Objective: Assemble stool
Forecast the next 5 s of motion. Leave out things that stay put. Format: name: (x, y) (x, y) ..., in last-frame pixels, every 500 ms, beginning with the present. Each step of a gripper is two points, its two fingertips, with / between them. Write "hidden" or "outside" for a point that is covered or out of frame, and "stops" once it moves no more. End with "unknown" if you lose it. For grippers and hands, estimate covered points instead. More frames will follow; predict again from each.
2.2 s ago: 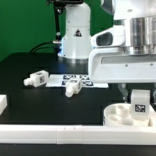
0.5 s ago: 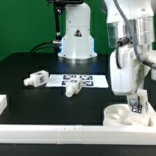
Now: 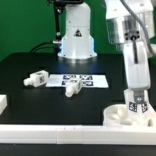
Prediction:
white stool leg: (138, 106) (138, 106) (138, 106) (138, 106) (138, 106) (139, 106) (140, 106) (143, 107) (144, 108) stops
gripper: (137, 91)/(140, 101) (131, 87)/(149, 94) (124, 86)/(155, 87) (127, 92)/(154, 88) (128, 100)/(149, 94) (129, 102)/(147, 98) (134, 100)/(150, 100) (134, 99)/(149, 102) (142, 99)/(145, 104) (140, 95)/(148, 103) (135, 89)/outside

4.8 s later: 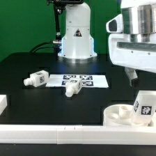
white stool leg: (144, 108) (144, 108) (144, 108) (144, 108) (144, 108) (143, 109) (141, 110) (138, 110) (132, 111) (122, 111) (113, 109)
gripper: (137, 88)/outside (134, 90)/outside (134, 92)/outside (143, 92)/outside (147, 104)/(147, 94) (146, 109)/(144, 99) (142, 106)/(146, 101) (131, 106)/(141, 103) (127, 107)/(143, 107) (115, 107)/(132, 109) (110, 103)/(120, 108)

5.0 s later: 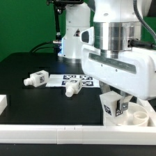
white stool leg: (74, 87) (74, 87) (74, 87) (74, 87) (74, 87) (74, 87) (74, 87) (74, 87) (74, 87) (73, 87) (82, 84)
gripper: (110, 103)/(120, 108) (109, 100)/(116, 106) (99, 81)/(114, 89) (98, 78)/(113, 86) (89, 72)/(107, 77) (82, 75)/(107, 78) (74, 75)/(99, 77) (64, 79)/(85, 80) (62, 80)/(83, 82) (63, 85)/(83, 87) (72, 85)/(82, 85)

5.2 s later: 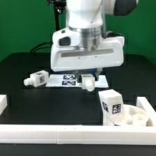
white stool leg: (88, 82) (89, 83) (86, 84) (81, 85) (75, 86) (74, 89) (75, 90) stops
gripper: (81, 82)/(92, 81) (81, 84)/(90, 82) (84, 85)/(88, 81) (84, 86)/(80, 81) (81, 86)/(73, 82) (80, 89)/(68, 83) (79, 83)/(71, 73) (77, 83)/(75, 74) (65, 81)/(79, 76) (61, 83)/(81, 80) (58, 81)/(82, 82)

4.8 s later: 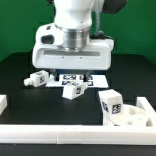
white stool leg: (75, 90) (75, 90) (75, 90) (75, 90) (75, 90) (75, 90) (74, 90) (77, 72) (96, 68) (123, 64) (136, 70)
gripper: (59, 81)/(82, 81) (59, 80)/(82, 84) (61, 82)/(78, 87) (58, 83)/(75, 88) (56, 87)/(72, 92) (64, 87)/(78, 93) (67, 88)/(75, 91) (70, 70)/(80, 72) (97, 56)/(110, 56) (114, 57)/(129, 57) (128, 61)/(144, 61)

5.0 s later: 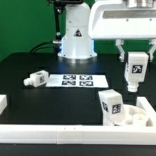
white stool leg: (136, 70) (142, 82) (143, 90) (144, 95) (145, 99) (145, 103) (145, 103) (146, 103) (146, 103) (145, 103) (143, 103)
gripper: (128, 61)/(144, 61) (134, 76)/(151, 76) (136, 81)/(152, 81) (137, 87)/(153, 87) (139, 90)/(155, 90) (138, 95)/(154, 95) (138, 95)/(154, 96) (131, 94)/outside (135, 96)/outside (140, 97)/outside (137, 96)/(152, 101)

